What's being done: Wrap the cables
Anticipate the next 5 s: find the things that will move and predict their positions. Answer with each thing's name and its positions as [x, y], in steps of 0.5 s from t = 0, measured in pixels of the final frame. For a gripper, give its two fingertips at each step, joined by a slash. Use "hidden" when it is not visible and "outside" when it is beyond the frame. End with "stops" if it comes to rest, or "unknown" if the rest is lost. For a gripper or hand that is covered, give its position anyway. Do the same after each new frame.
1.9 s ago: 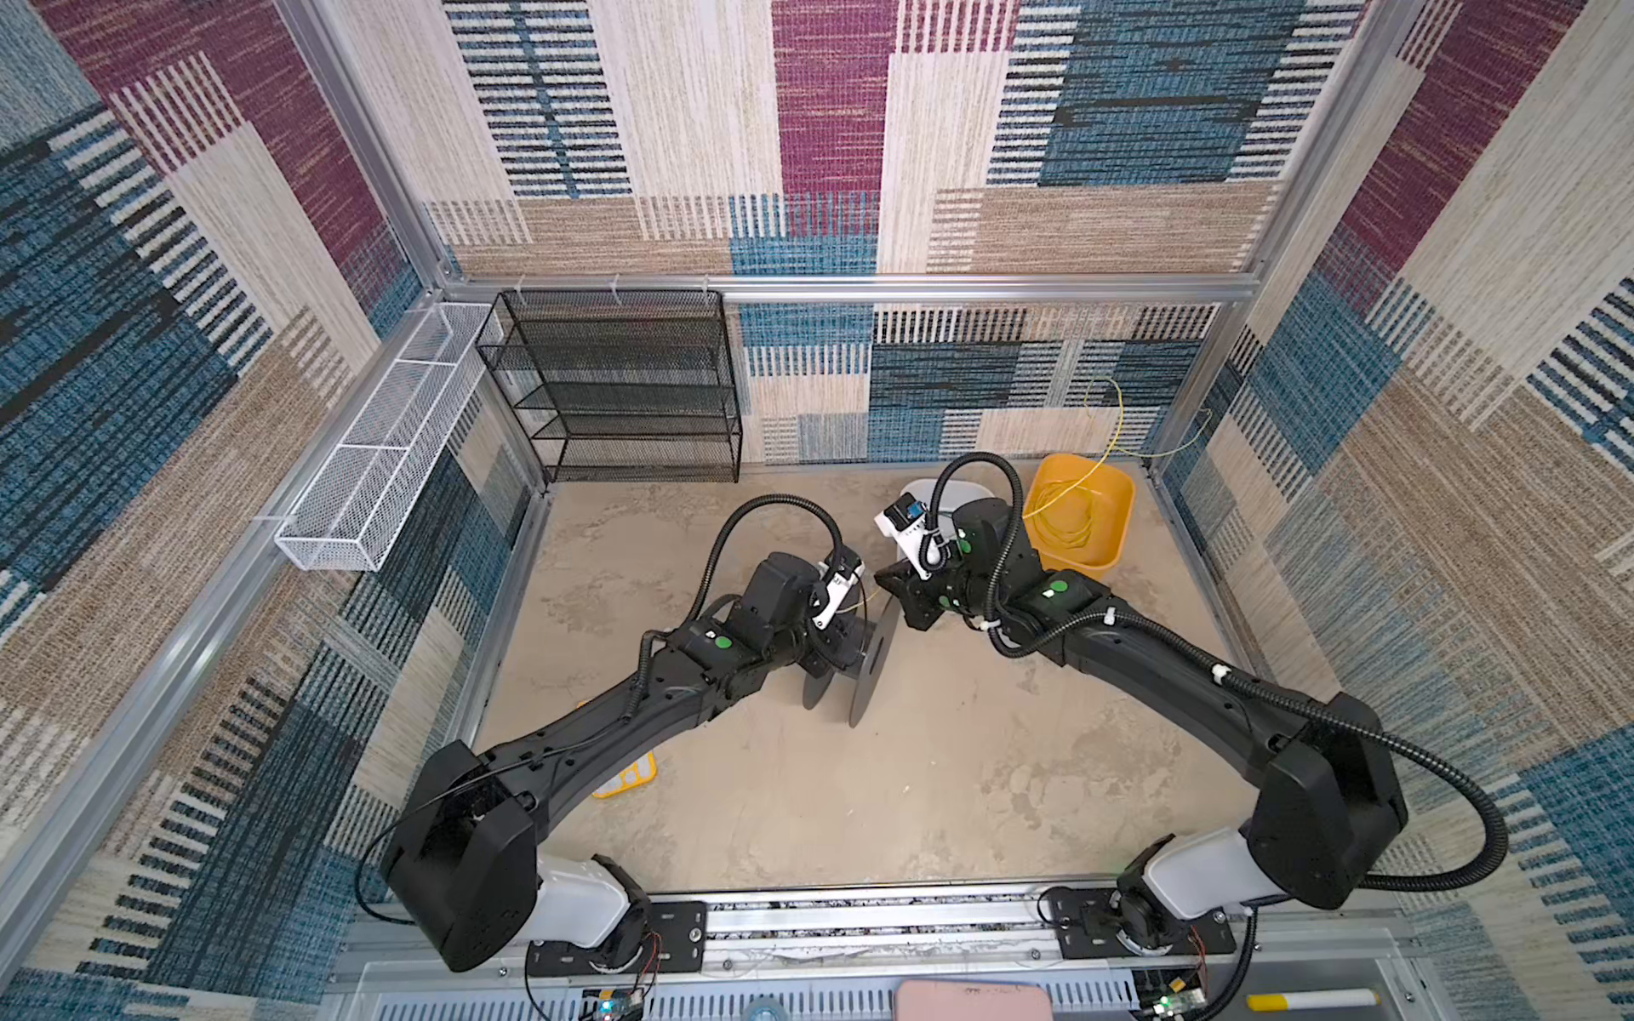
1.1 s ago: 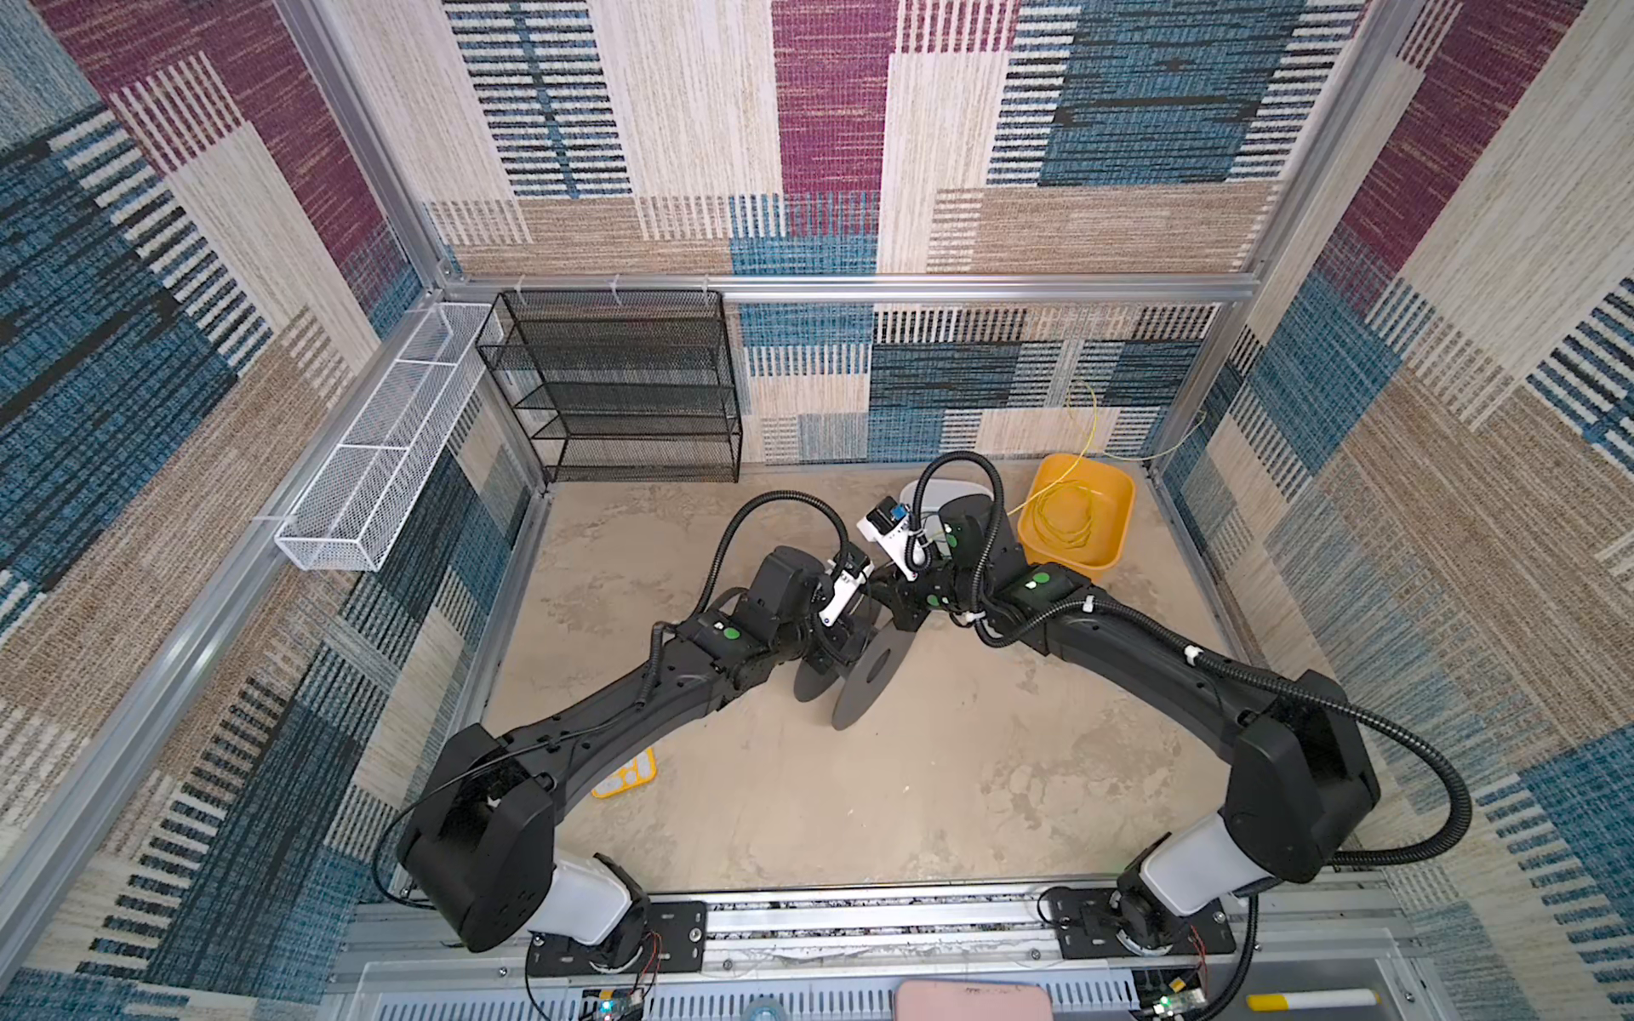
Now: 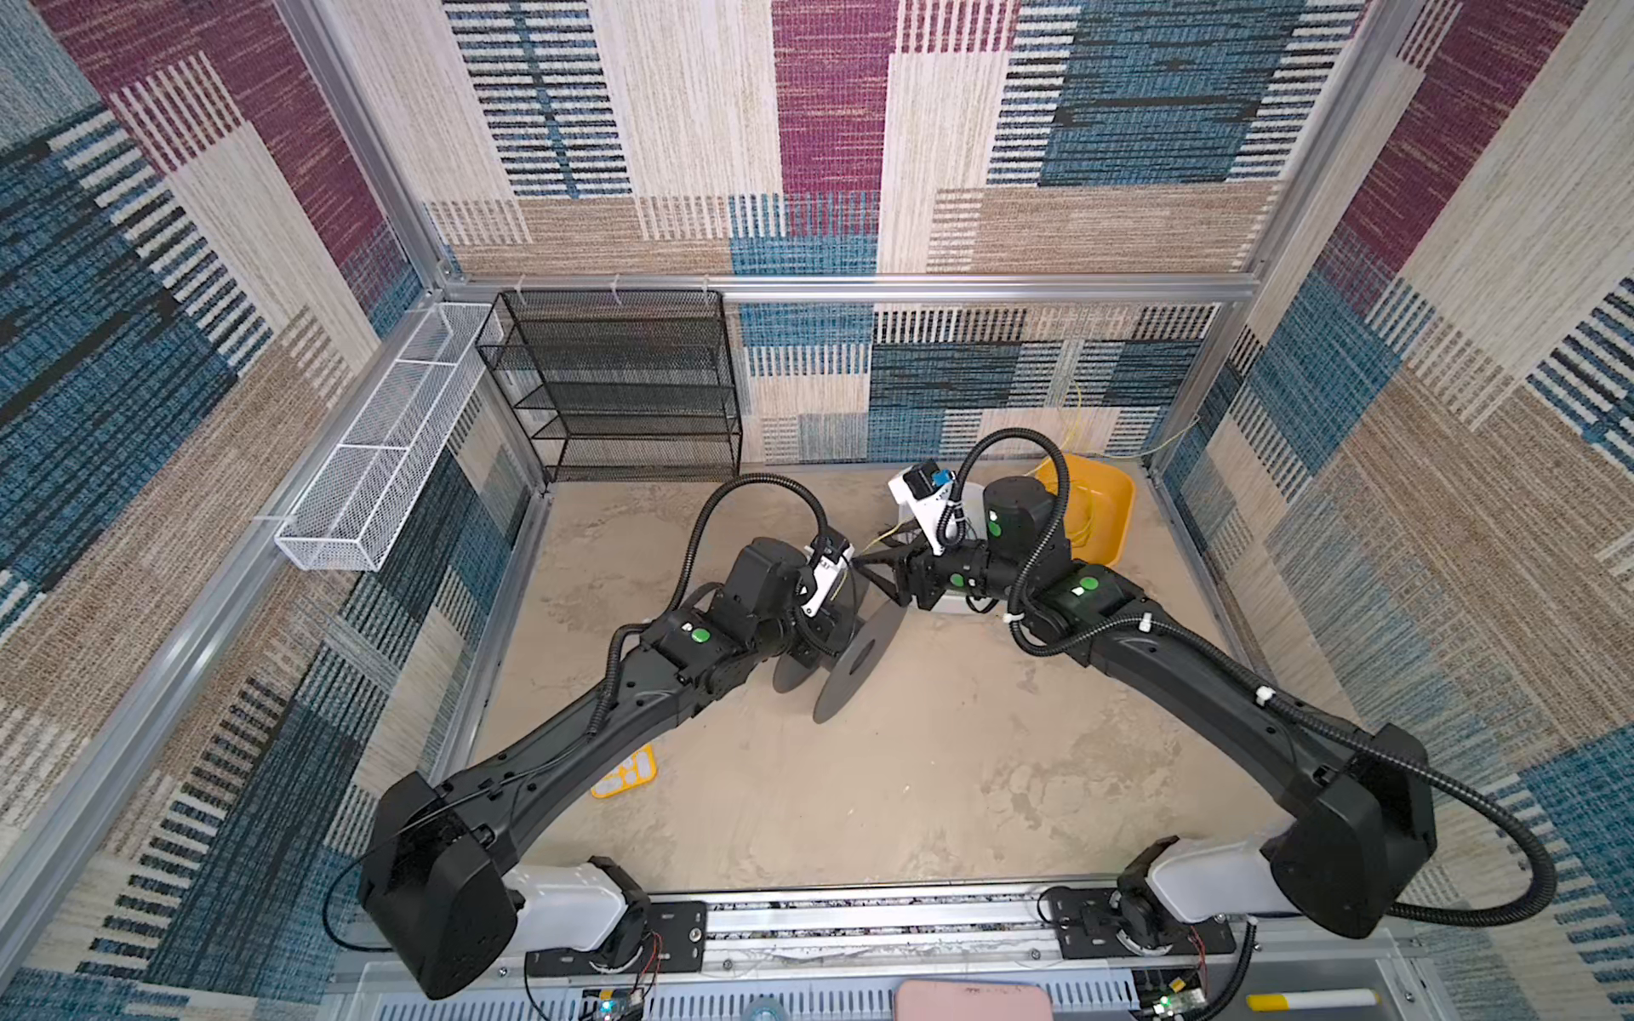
dark grey cable spool: [835, 646] [825, 592] [822, 592] [817, 600] [815, 606] [815, 604] [823, 589] [824, 542] [817, 449] [832, 457] [846, 465]
thin yellow cable: [983, 495] [955, 480] [955, 472] [952, 472] [946, 474] [946, 479] [956, 491] [955, 506] [934, 528] [957, 462] [980, 395]
robot's left gripper: [829, 605]/[832, 607] [803, 557]/[806, 559] [797, 553]/[800, 555] [792, 560]/[796, 562] [789, 567]/[792, 569] [786, 570]/[789, 572] [784, 564]/[787, 566] [784, 517]/[787, 518] [769, 424]/[772, 424] [768, 400]/[771, 399] [806, 409]/[809, 408]
robot's right gripper: [854, 563]/[879, 538] [924, 508]/[967, 483] [1031, 441]/[1111, 447] [1062, 405]/[1117, 431] [1043, 398]/[1067, 416] [1027, 400]/[1036, 408] [1035, 424]/[1036, 425] [1035, 446]/[1037, 447] [998, 479]/[1000, 480] [974, 483]/[976, 483] [928, 464]/[930, 464]

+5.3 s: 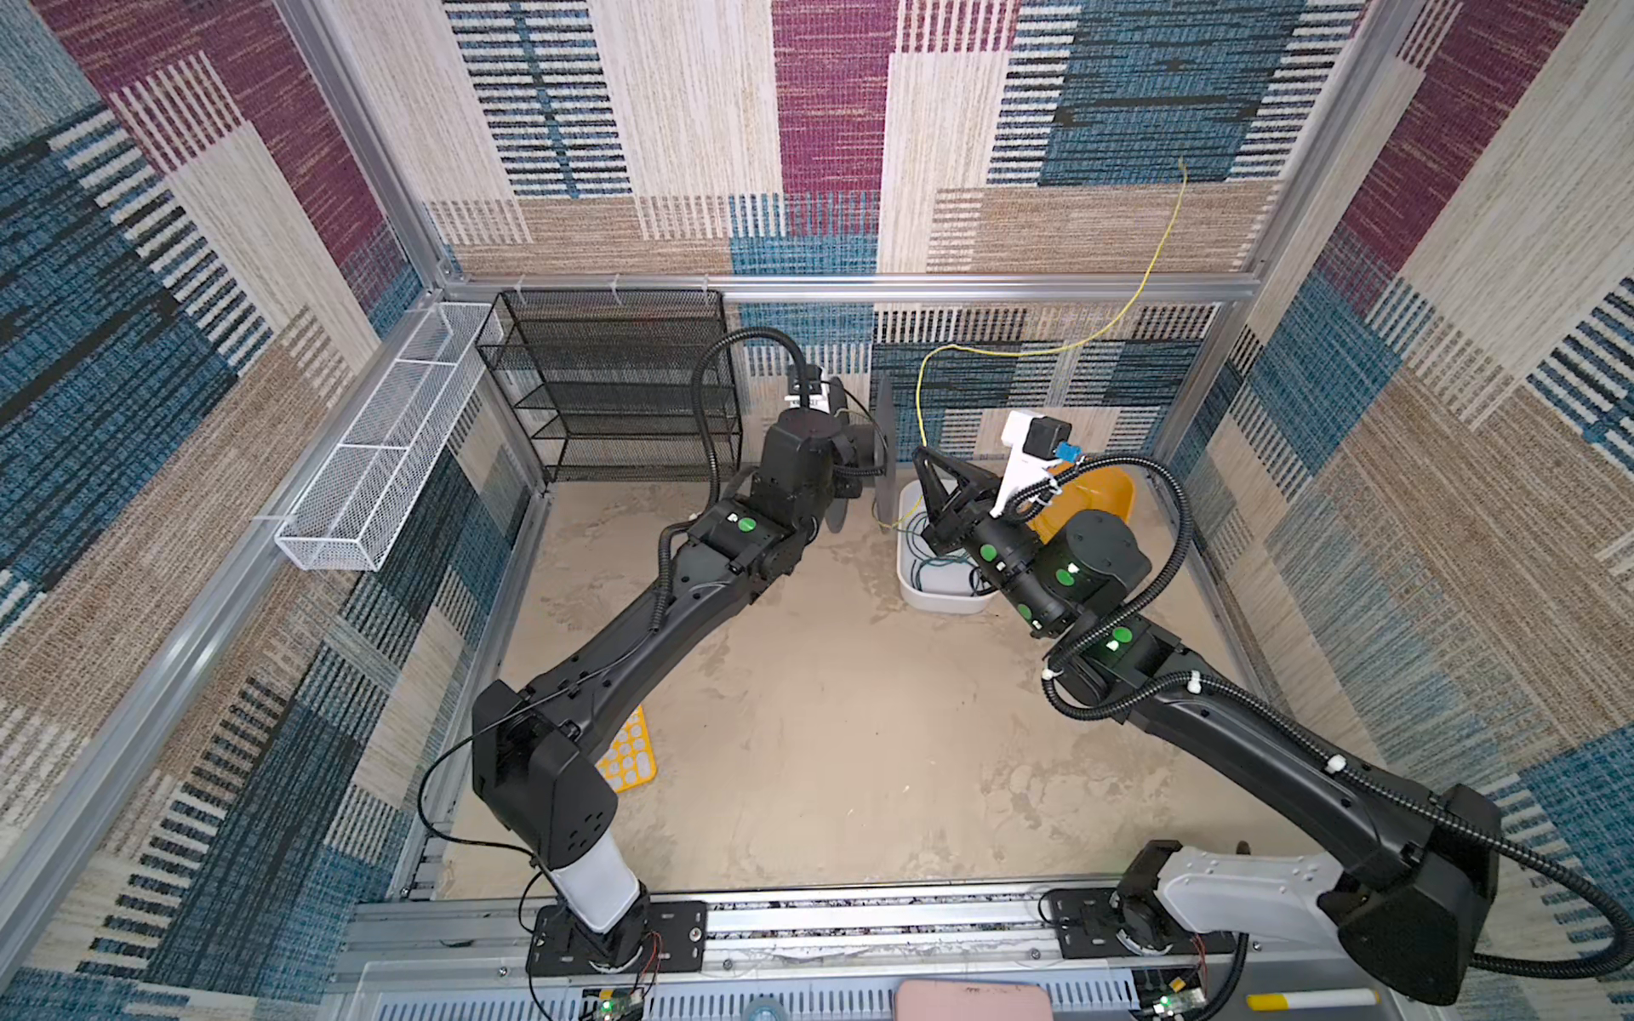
dark grey cable spool: [855, 470] [871, 552] [873, 587] [860, 590] [850, 578] [872, 569] [873, 545] [853, 528] [850, 544] stops
thin yellow cable: [993, 355] [1004, 326] [978, 341] [939, 405] [928, 429] [957, 434] [966, 426] [940, 419] [937, 424] [939, 428] [948, 443]
robot's left gripper: [830, 434]/[833, 434] [858, 517]/[861, 518] [852, 561]/[855, 562] [828, 576]/[831, 578] [818, 551]/[822, 553] [845, 526]/[848, 528] [867, 518]/[870, 520] [824, 488]/[828, 490] [822, 502]/[825, 504] stops
robot's right gripper: [915, 451]/[917, 451] [908, 431]/[910, 430] [933, 423]/[936, 423] [936, 462]/[938, 462] [928, 477]/[930, 477] [948, 473]/[972, 476] [989, 478]/[1022, 485] [1024, 499]/[1065, 514] [1007, 412]/[1030, 451] [1008, 384]/[1013, 417] [1035, 377]/[1036, 379]

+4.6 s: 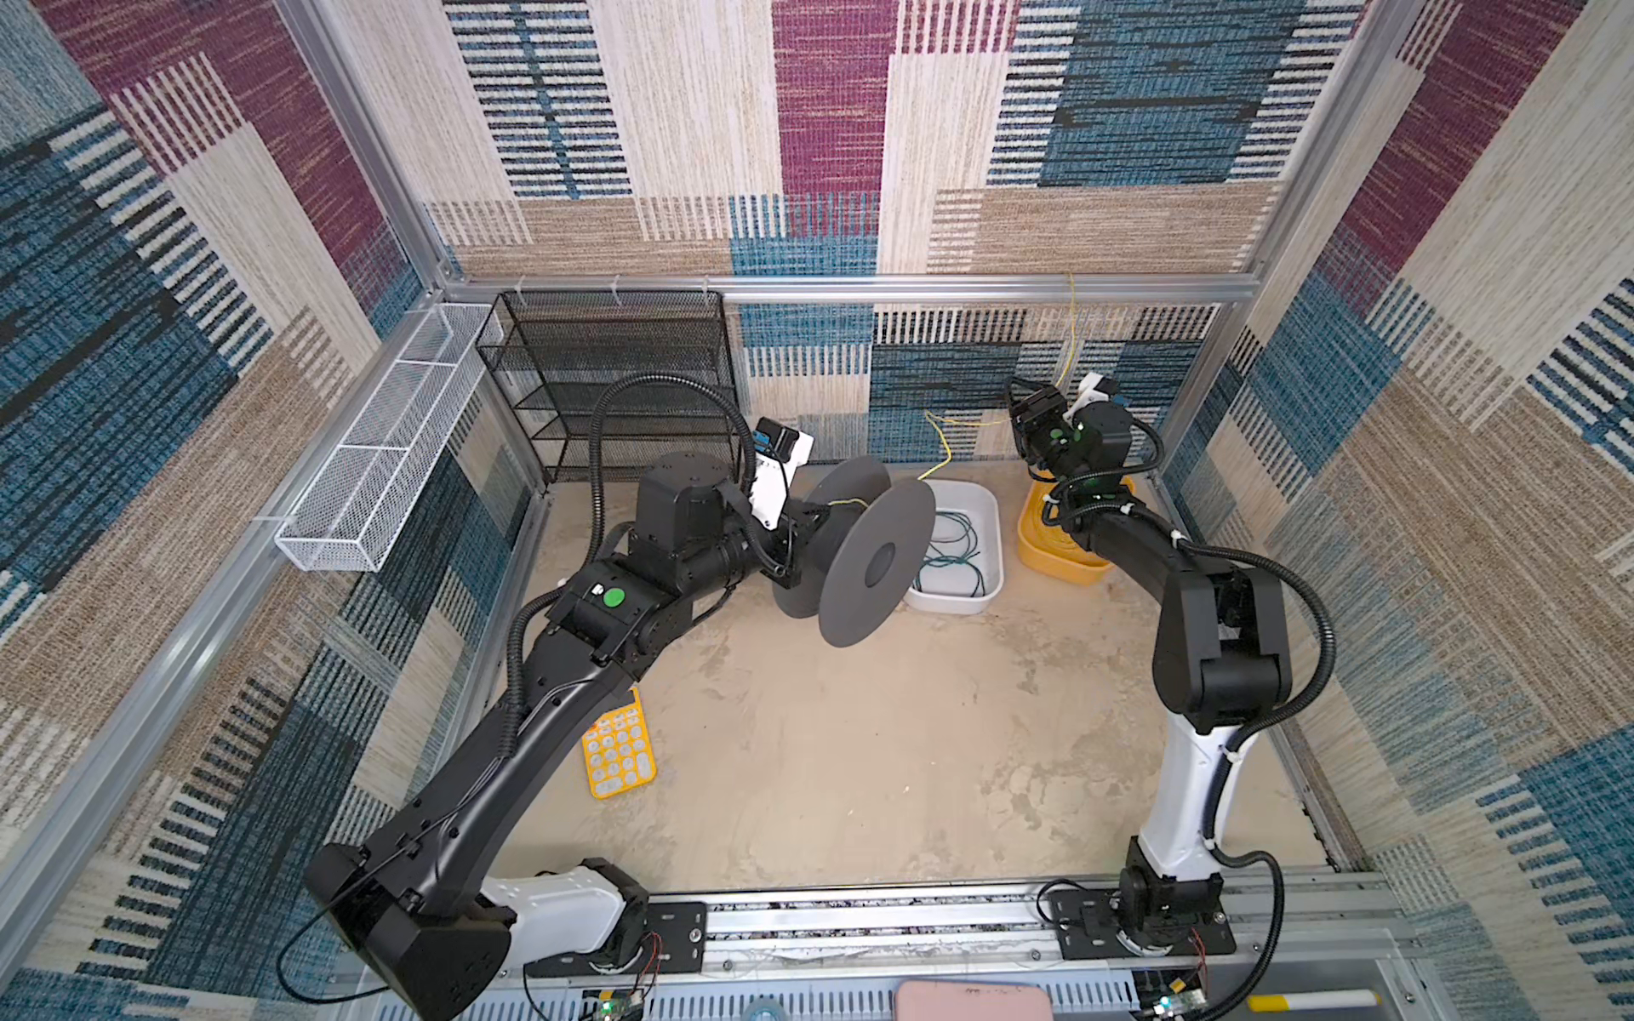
dark grey cable spool: [853, 551] [837, 551] [804, 579] [787, 526] [770, 472] [753, 424] [747, 406] [771, 423] [811, 495] [817, 564] [826, 599]
thin yellow cable: [940, 429] [950, 447] [983, 472] [955, 505] [926, 538] [901, 572] [884, 613] [882, 637] [954, 558] [991, 449] [936, 436]
robot's left gripper: [825, 508]/[828, 509] [805, 510]/[808, 512] [769, 536]/[772, 538] [762, 474]/[765, 476] [728, 419]/[731, 419] [703, 394]/[706, 393] [697, 391]/[700, 390] [728, 399]/[731, 398] [785, 478]/[788, 477] [791, 536]/[794, 537] [801, 582]/[804, 582]
robot's right gripper: [1010, 377]/[1013, 401] [1049, 382]/[1050, 384] [1062, 405]/[1063, 407] [1039, 452]/[1040, 452] [1016, 497]/[1018, 497] [954, 545]/[956, 545] [911, 580]/[913, 580] [850, 635]/[852, 635] [853, 571]/[855, 570] [882, 444]/[884, 444] [893, 364]/[895, 364]

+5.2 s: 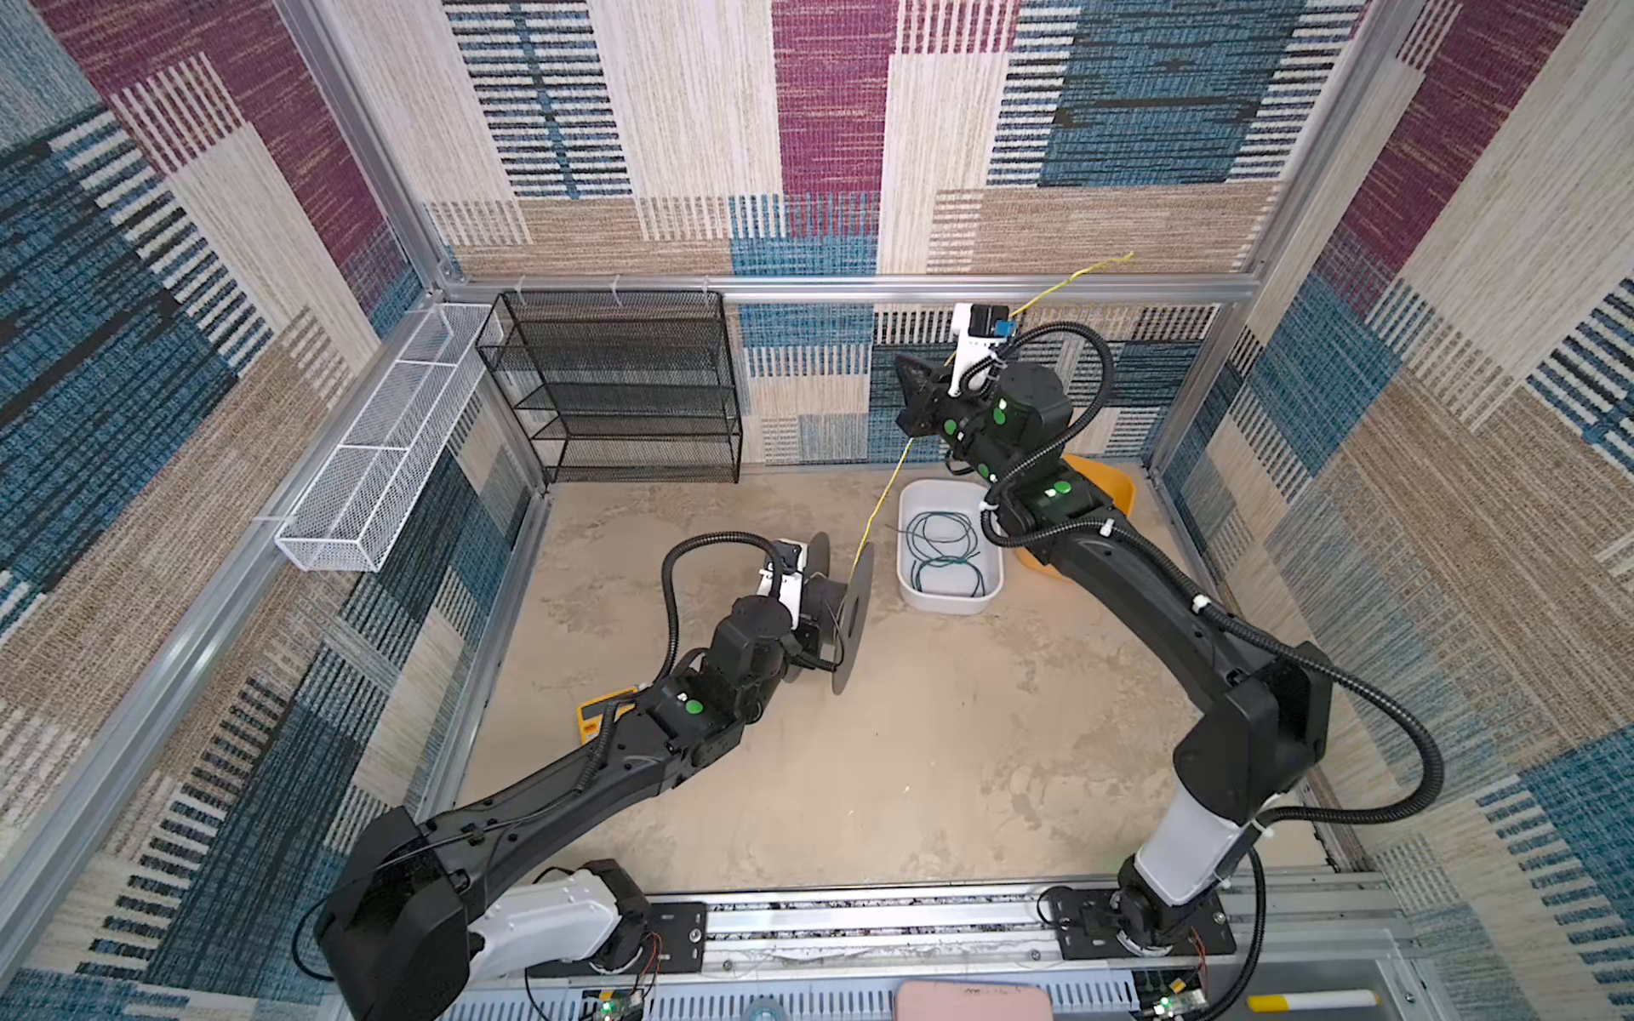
dark grey cable spool: [830, 613] [820, 645] [811, 648] [823, 642] [840, 631] [812, 620] [804, 607] [802, 618] [799, 628] [794, 605] [789, 600]
thin yellow cable: [914, 431] [914, 473] [906, 513] [901, 528] [905, 521] [924, 508] [950, 495] [945, 498] [940, 500] [929, 477] [901, 477]
robot's left gripper: [802, 591]/[805, 592] [795, 619]/[798, 621] [775, 631]/[779, 633] [807, 617]/[810, 619] [830, 591]/[833, 593] [798, 576]/[801, 578] [792, 563]/[795, 565] [792, 572]/[795, 573] [786, 580]/[789, 582] [780, 561]/[783, 561] [774, 555]/[776, 556]
robot's right gripper: [902, 354]/[903, 354] [915, 376]/[916, 376] [902, 429]/[903, 429] [910, 481]/[911, 481] [898, 452]/[915, 455] [931, 447]/[964, 460] [1003, 399]/[1043, 416] [1030, 350]/[1073, 362] [1040, 307]/[1085, 318] [1053, 396]/[1092, 410] [974, 526]/[997, 522]

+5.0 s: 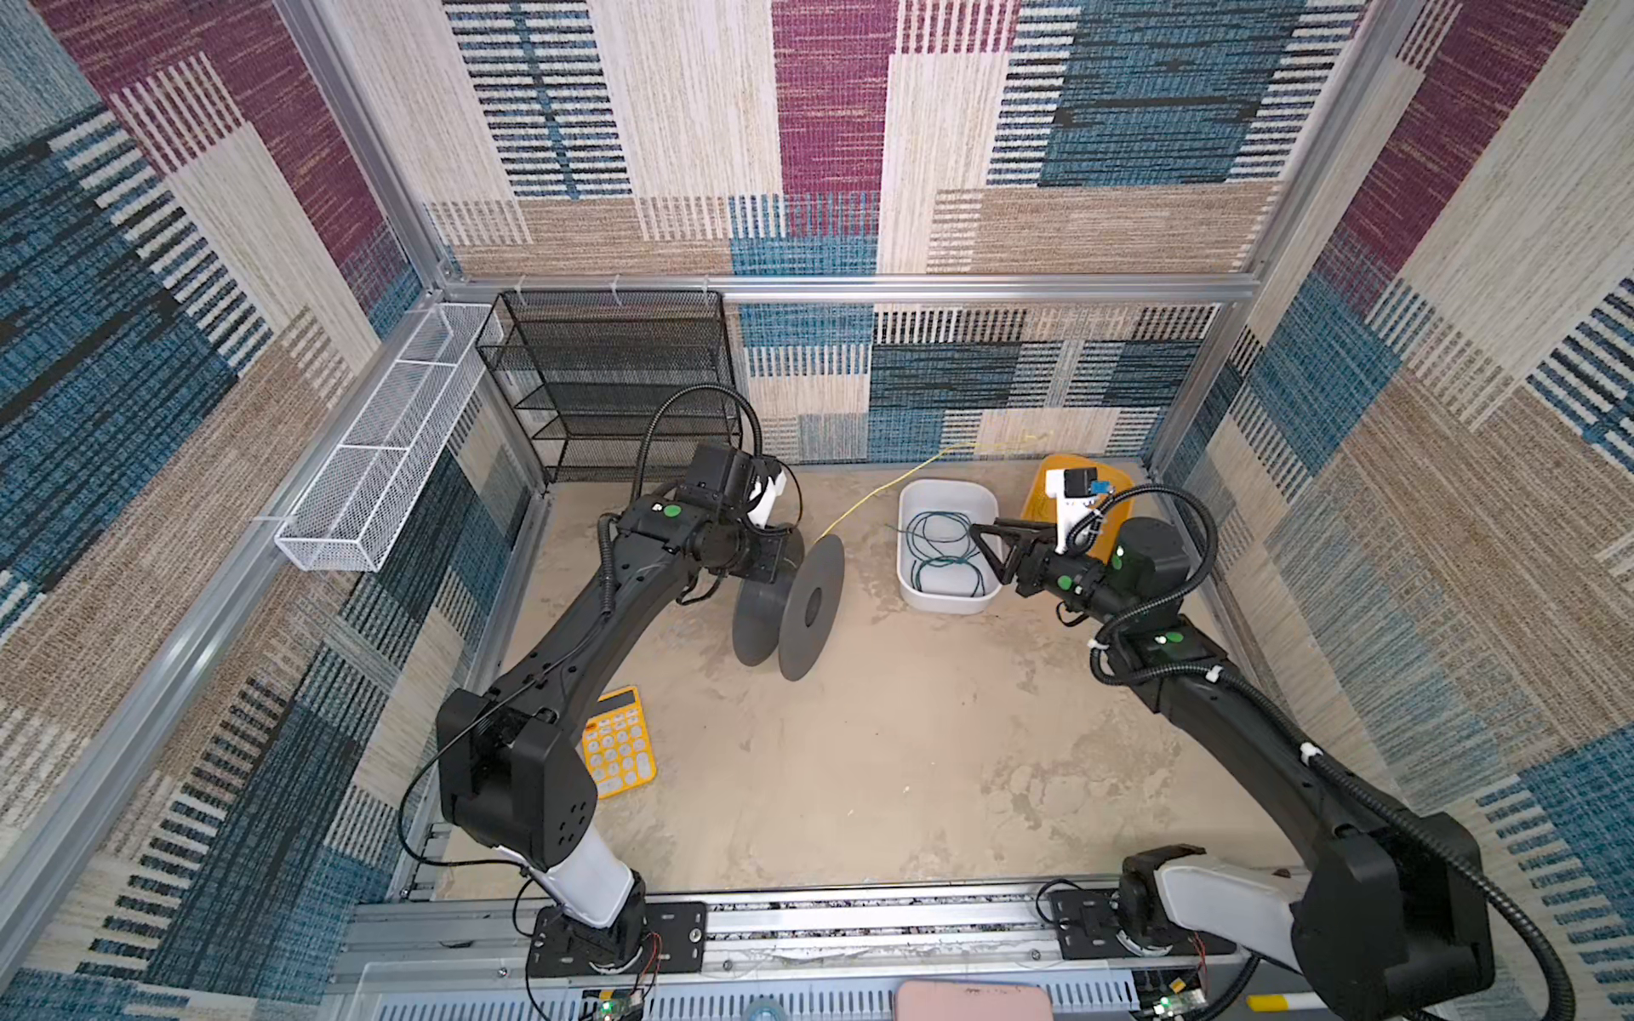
dark grey cable spool: [789, 600] [793, 602] [792, 604] [787, 617] [776, 636] [781, 630] [770, 623] [757, 596] [751, 556] [739, 504] [717, 488]
thin yellow cable: [901, 477] [897, 473] [898, 474] [907, 471] [927, 462] [942, 452] [921, 473] [895, 501] [881, 518] [847, 552] [802, 585]
robot's left gripper: [774, 555]/[776, 556] [776, 555]/[779, 556] [775, 559]/[779, 560] [776, 565]/[779, 566] [757, 592]/[760, 592] [753, 592]/[756, 593] [746, 589]/[750, 590] [725, 555]/[728, 556] [717, 515]/[720, 516] [690, 463]/[694, 462] [669, 467]/[672, 466]
robot's right gripper: [974, 526]/[996, 522] [987, 479]/[1021, 461] [994, 416]/[1028, 396] [1003, 385]/[1005, 384] [1050, 335]/[1053, 335] [1071, 333]/[1074, 333] [1061, 365]/[1064, 365] [1031, 421]/[1034, 422] [989, 492]/[991, 492] [915, 560]/[917, 560] [870, 620]/[873, 619]

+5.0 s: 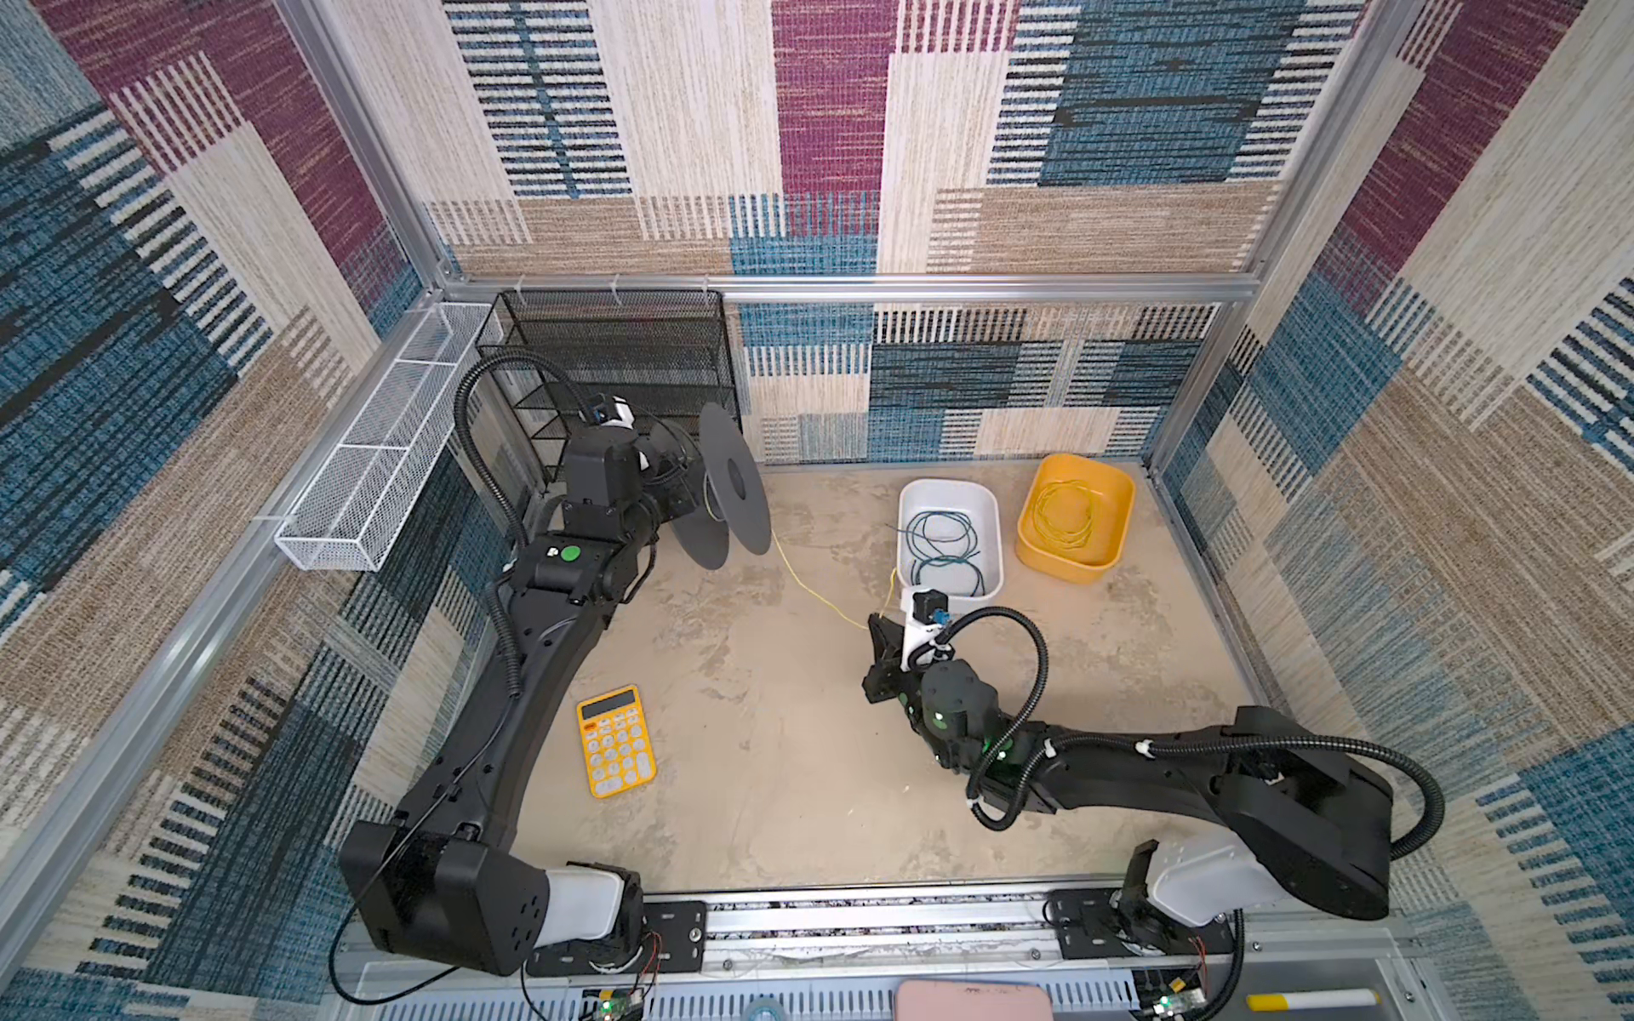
dark grey cable spool: [717, 488] [715, 516] [760, 560] [781, 591] [803, 613] [814, 604] [818, 588] [820, 598] [819, 610] stops
thin yellow cable: [802, 585] [794, 618] [811, 611] [820, 588] [835, 567] [840, 562] [841, 562] [842, 576] [838, 590] stops
robot's left gripper: [669, 467]/[672, 466] [664, 491]/[667, 490] [726, 518]/[730, 517] [759, 552]/[762, 552] [778, 584]/[781, 585] [791, 591]/[794, 592] [790, 603]/[793, 604] stops
robot's right gripper: [870, 620]/[873, 619] [858, 662]/[860, 661] [849, 646]/[851, 644] [846, 558]/[848, 556] [859, 486]/[862, 485] [870, 464]/[872, 463] [864, 475]/[865, 475] [870, 495]/[872, 495] [877, 507]/[878, 507] [880, 514]/[880, 514] [886, 527]/[886, 528]

